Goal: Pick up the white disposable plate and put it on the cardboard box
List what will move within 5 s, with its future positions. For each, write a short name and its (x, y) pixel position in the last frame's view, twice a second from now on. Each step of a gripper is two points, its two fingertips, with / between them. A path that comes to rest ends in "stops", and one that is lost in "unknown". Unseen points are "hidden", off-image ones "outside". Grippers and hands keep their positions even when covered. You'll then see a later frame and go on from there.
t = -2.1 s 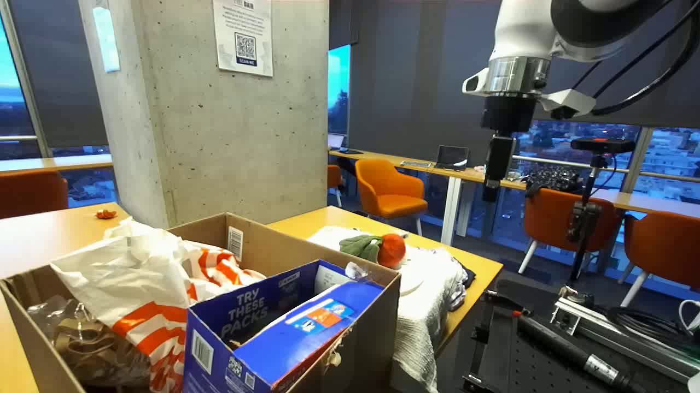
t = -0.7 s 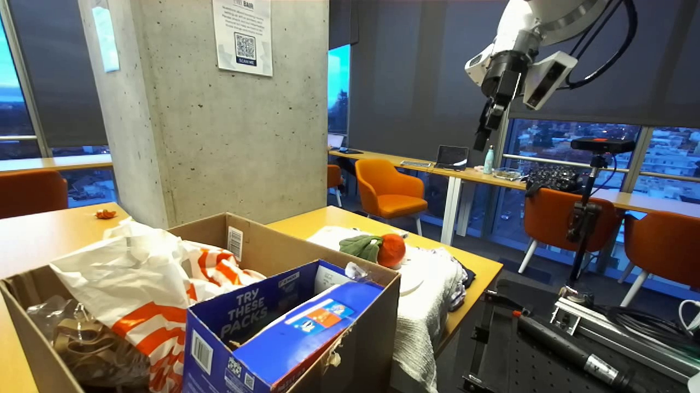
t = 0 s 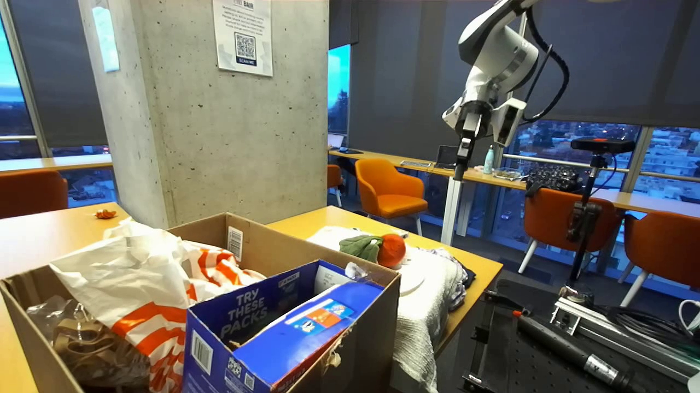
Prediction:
gripper: (459, 180)/(463, 159) (455, 201)/(455, 183) (446, 219)/(445, 202) (426, 230)/(420, 215) (410, 247)/(401, 232) (403, 247)/(393, 232) (401, 248)/(390, 232) (390, 245)/(378, 226) (388, 246)/(376, 226) (389, 253)/(376, 233) (385, 252)/(374, 236)

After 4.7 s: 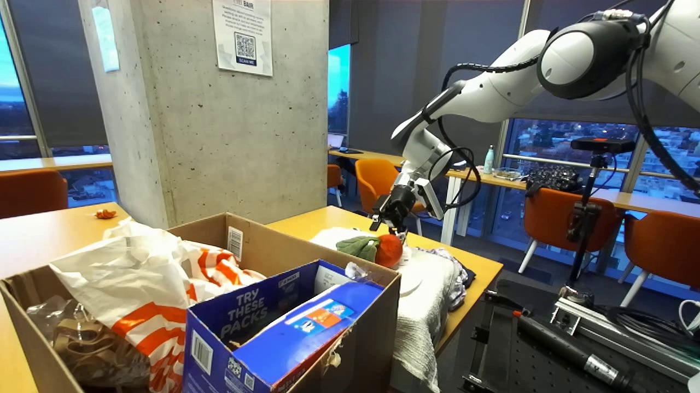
white disposable plate: (372, 271) (371, 271) (370, 269) (367, 264) (364, 260) (361, 256) (360, 252) (361, 248) (363, 241) (366, 234) (368, 228)
orange plush vegetable with green leaves: (373, 251) (372, 250) (367, 248) (365, 245) (362, 242) (359, 239) (357, 236) (358, 232) (359, 226) (355, 227) (346, 233)
gripper: (388, 252)/(374, 233) (382, 251)/(374, 241) (378, 247)/(378, 247) (378, 249)/(378, 248) (374, 240)/(374, 239) (374, 235)/(374, 235) (373, 231)/(373, 231) (374, 226)/(374, 226) (378, 214)/(378, 213) (378, 210)/(378, 210) (377, 199)/(377, 198)

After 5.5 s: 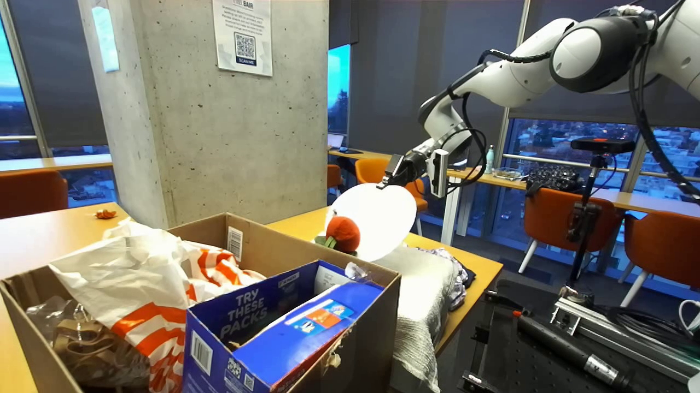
white disposable plate: (370, 223) (372, 219) (384, 211) (387, 201) (387, 190) (356, 174) (324, 173) (307, 222) (309, 266) (306, 281) (302, 284)
orange plush vegetable with green leaves: (338, 239) (340, 241) (348, 241) (364, 258) (377, 272) stops
gripper: (380, 191)/(380, 191) (379, 185)/(379, 185) (390, 178)/(390, 178) (402, 180)/(402, 180) (392, 163)/(392, 162) (365, 143)/(365, 143) (333, 138)/(333, 138) (315, 176)/(315, 176) (316, 216)/(316, 216) (314, 240)/(314, 240) (308, 243)/(304, 236)

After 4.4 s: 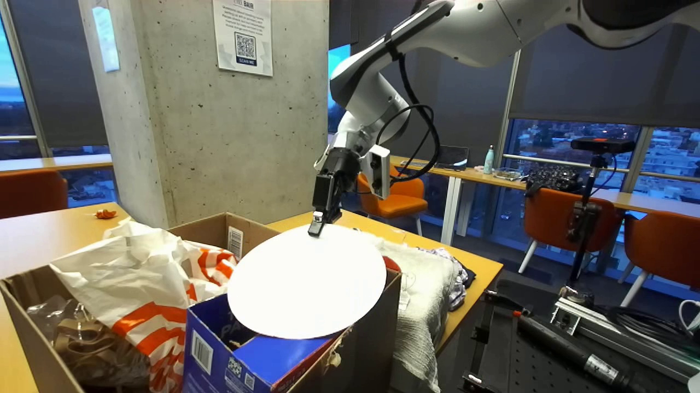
white disposable plate: (307, 281) (303, 283) (298, 286) stops
orange plush vegetable with green leaves: (377, 272) (377, 272) (377, 272) (377, 272) (377, 272) (377, 272) (377, 272) (379, 271) (383, 265) (373, 242) (333, 205)
gripper: (316, 237)/(316, 237) (307, 243)/(305, 239) (311, 228)/(302, 217) (349, 190)/(345, 184) (387, 202)/(393, 204) (383, 231)/(392, 242) (377, 254)/(387, 269) (386, 270)/(394, 280) (392, 267)/(394, 270) (388, 231)/(389, 233) (357, 188)/(357, 190)

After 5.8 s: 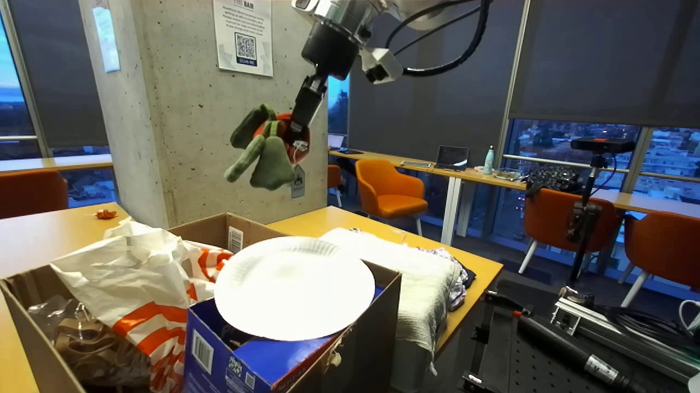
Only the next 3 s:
orange plush vegetable with green leaves: (270, 146) (271, 200) (272, 253) (272, 288) stops
gripper: (290, 144)/(290, 145) (286, 217)/(287, 219) (301, 262)/(301, 265) (294, 236)/(298, 253) (320, 147)/(320, 160) (397, 147)/(398, 148) (420, 172)/(420, 171)

